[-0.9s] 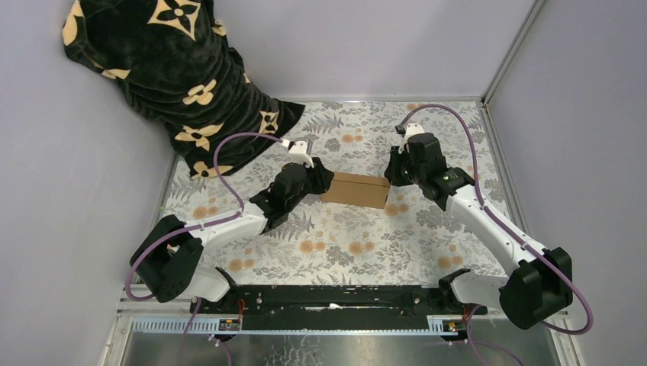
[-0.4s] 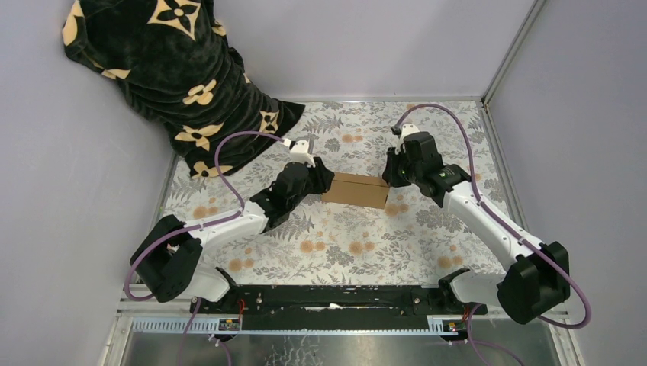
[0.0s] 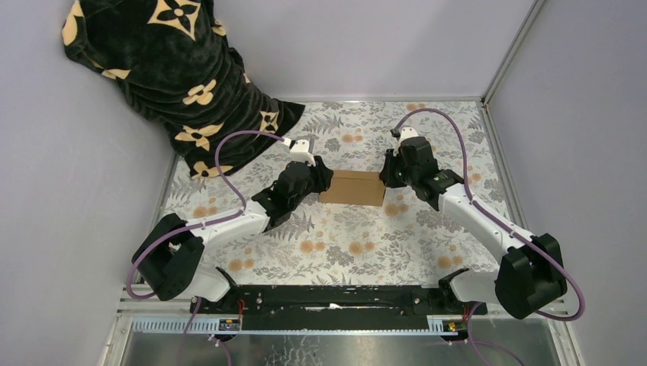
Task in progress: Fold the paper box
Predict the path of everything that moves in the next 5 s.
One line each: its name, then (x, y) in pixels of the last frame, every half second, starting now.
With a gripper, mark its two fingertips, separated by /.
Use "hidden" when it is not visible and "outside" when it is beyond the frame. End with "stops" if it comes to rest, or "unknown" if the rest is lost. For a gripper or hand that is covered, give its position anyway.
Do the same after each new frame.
robot's left gripper: (325, 171)/(333, 172) (325, 172)/(332, 172) (324, 172)/(332, 172) (324, 170)/(332, 170) (327, 178)/(334, 178) (329, 192)/(336, 192) (319, 228)/(328, 229) (307, 209)/(322, 210) (296, 202)/(311, 201) (294, 201)/(309, 201) (287, 183)/(313, 184)
robot's right gripper: (380, 176)/(382, 176) (380, 175)/(382, 175) (379, 175)/(381, 174) (378, 173)/(380, 173) (379, 181)/(380, 180) (378, 195)/(379, 195) (380, 238)/(382, 238) (373, 223)/(382, 223) (375, 203)/(386, 204) (385, 197)/(396, 197) (380, 177)/(406, 176)

